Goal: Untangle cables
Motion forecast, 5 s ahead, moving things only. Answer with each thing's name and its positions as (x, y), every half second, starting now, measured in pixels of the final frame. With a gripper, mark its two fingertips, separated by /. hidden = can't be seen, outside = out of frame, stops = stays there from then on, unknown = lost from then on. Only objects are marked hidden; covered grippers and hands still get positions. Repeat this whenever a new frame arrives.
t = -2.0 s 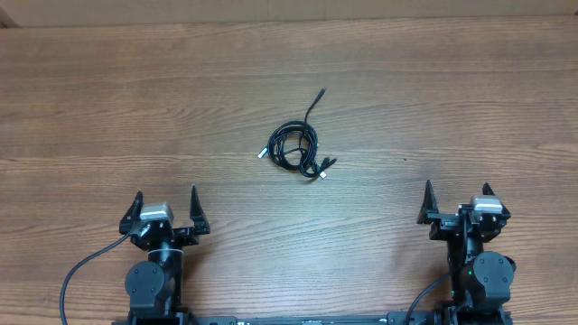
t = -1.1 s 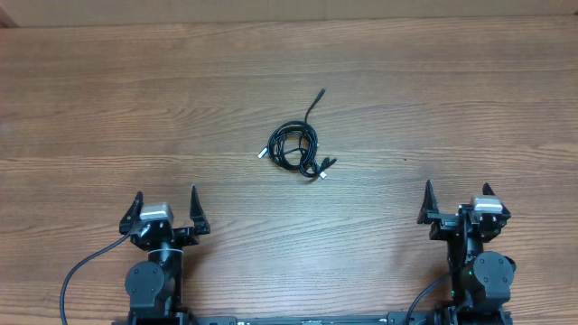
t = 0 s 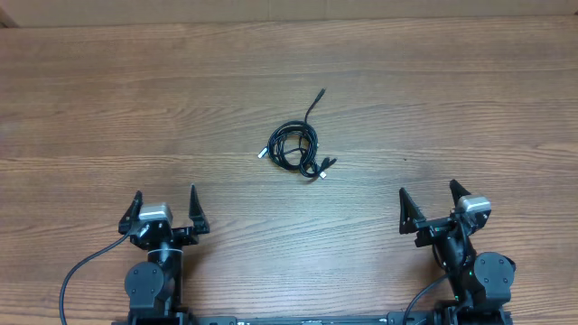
tangled black cable bundle: (296, 146) (296, 146) (296, 146) (296, 146) (296, 146) (296, 146) (296, 146) (296, 146) (300, 148) (316, 137) (310, 115)
robot's left gripper: (143, 194)/(192, 188) (150, 175)/(199, 170) (229, 131)/(275, 144) (245, 142)/(288, 136) (246, 138)/(286, 127) (266, 150)/(300, 128) (270, 173)/(293, 146) (279, 166)/(296, 145) (282, 164)/(294, 151) (301, 116)/(301, 116) (331, 41)/(331, 40)
robot's right gripper: (403, 191)/(449, 182) (398, 186)/(437, 181) (401, 150)/(441, 150) (393, 167)/(432, 164) (391, 175)/(429, 173) (392, 177)/(431, 176) (392, 177)/(431, 176) (393, 177)/(433, 177) (393, 178)/(433, 178) (395, 178)/(430, 178) (388, 173)/(422, 177)

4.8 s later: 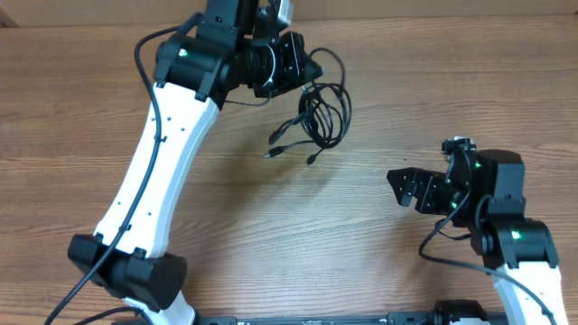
tangled black cable bundle: (321, 114) (294, 117) (285, 128) (275, 140) (273, 142) (273, 142) (273, 142) (273, 142) (271, 140) (265, 137) (260, 151)
robot's left gripper: (321, 72)/(321, 72) (291, 79)/(291, 79) (272, 93)/(272, 94) (247, 82)/(297, 92) (172, 71)/(235, 61) (172, 74)/(238, 68) (175, 74)/(241, 70) (189, 77)/(253, 75) (189, 75)/(254, 77) (188, 73)/(253, 78) (166, 68)/(234, 72)
robot's right gripper: (390, 176)/(424, 179) (387, 171)/(421, 175) (387, 170)/(421, 174) (360, 174)/(396, 167) (274, 185)/(303, 170) (258, 167)/(275, 142) (245, 153)/(278, 144) (239, 151)/(270, 163) (227, 151)/(257, 162) (241, 164)/(241, 164) (284, 120)/(285, 120)

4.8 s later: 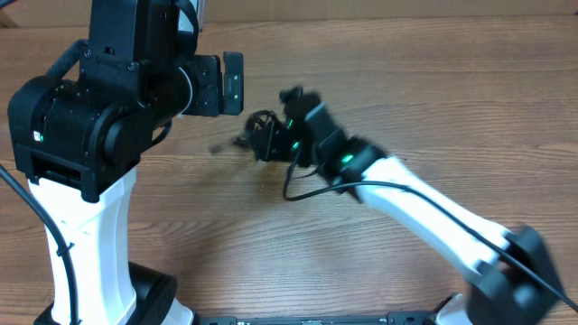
tangled black cable bundle: (262, 135) (257, 174) (252, 213) (249, 244) (250, 244) (252, 244) (271, 221) (301, 184) (308, 175) stops
robot's right gripper: (257, 135)/(257, 135) (320, 118)/(357, 115) (288, 211)/(333, 203) (259, 290)/(281, 252) (264, 246)/(284, 226) (284, 251)/(284, 250) (260, 189)/(260, 189) (296, 135)/(340, 114) (288, 205)/(322, 192) (259, 247)/(296, 242) (268, 227)/(300, 227)

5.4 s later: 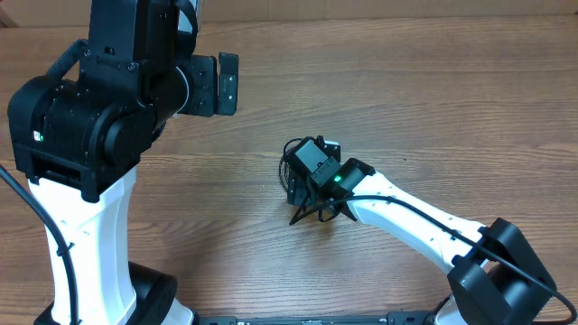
tangled black cable bundle: (308, 174) (308, 174) (304, 172) (288, 159) (323, 128) (333, 110) (335, 100) (336, 90) (203, 131) hidden (336, 87)
robot's left gripper: (164, 66)/(231, 73) (164, 66)/(231, 73) (163, 66)/(231, 74) (163, 66)/(231, 75) (214, 69)/(273, 83) (312, 78)/(334, 107) (298, 92)/(298, 92) (132, 59)/(132, 59) (8, 89)/(8, 89) (124, 56)/(125, 56) (177, 54)/(179, 54)
robot's right gripper: (294, 191)/(326, 194) (297, 198)/(320, 199) (309, 201)/(309, 201) (294, 121)/(294, 121) (343, 90)/(343, 90) (359, 80)/(359, 80) (395, 72)/(395, 72) (461, 59)/(461, 59) outside (470, 60)/(470, 60) (408, 81)/(441, 86)

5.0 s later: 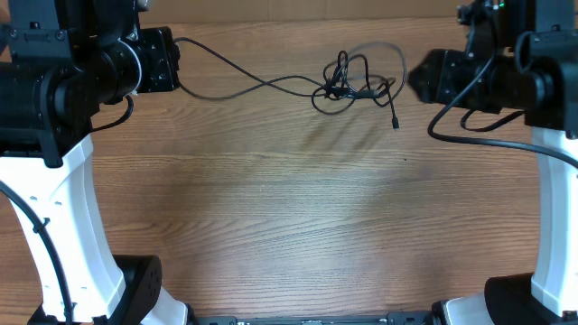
tangled black cable bundle: (336, 87) (316, 141) (316, 141) (316, 141) (316, 144) (316, 158) (316, 170) (334, 163) (357, 164) (367, 167) (375, 170)
robot's left gripper: (177, 54)/(179, 54) (166, 65)/(221, 58) (171, 66)/(226, 60) (175, 66)/(230, 62) (178, 65)/(234, 64) (186, 67)/(240, 68) (274, 94)/(312, 113) (313, 110)/(335, 144) (353, 135)/(360, 165) (365, 123)/(372, 151) (375, 142)/(375, 143)
robot's right gripper: (408, 81)/(441, 86) (348, 106)/(391, 104) (317, 149)/(347, 140) (306, 154)/(323, 139) (316, 160)/(316, 160) (338, 110)/(338, 110) (356, 110)/(356, 110) (417, 79)/(417, 79) (419, 82)/(419, 82) (420, 90)/(420, 90) (431, 95)/(431, 95)

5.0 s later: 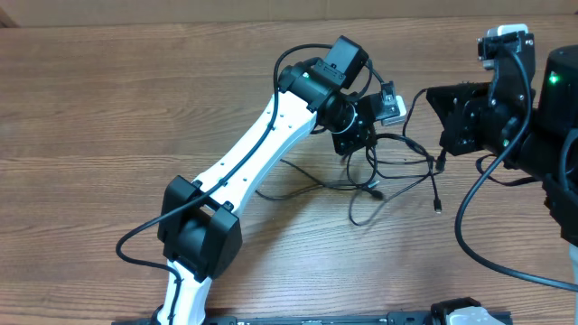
tangled black cable bundle: (375, 170) (309, 94) (220, 140) (191, 158) (221, 150) (264, 136) (284, 138) (289, 149) (290, 151) (313, 138) (350, 145)
robot's left gripper: (375, 142)/(375, 143) (289, 70)/(289, 70) (164, 95)/(164, 95) (126, 100)/(126, 100) (241, 36)/(242, 36) (271, 73)/(271, 73) (256, 57)/(307, 59) (205, 45)/(267, 44) (196, 68)/(257, 68) (204, 77)/(261, 82) (293, 94)/(325, 120)
robot's right gripper: (431, 95)/(431, 95) (458, 80)/(458, 80) outside (560, 78)/(560, 78) (403, 88)/(403, 88) (390, 98)/(390, 98) (361, 82)/(408, 76) (315, 150)/(348, 140) (334, 186)/(336, 185) (342, 102)/(342, 102) (369, 82)/(369, 82)

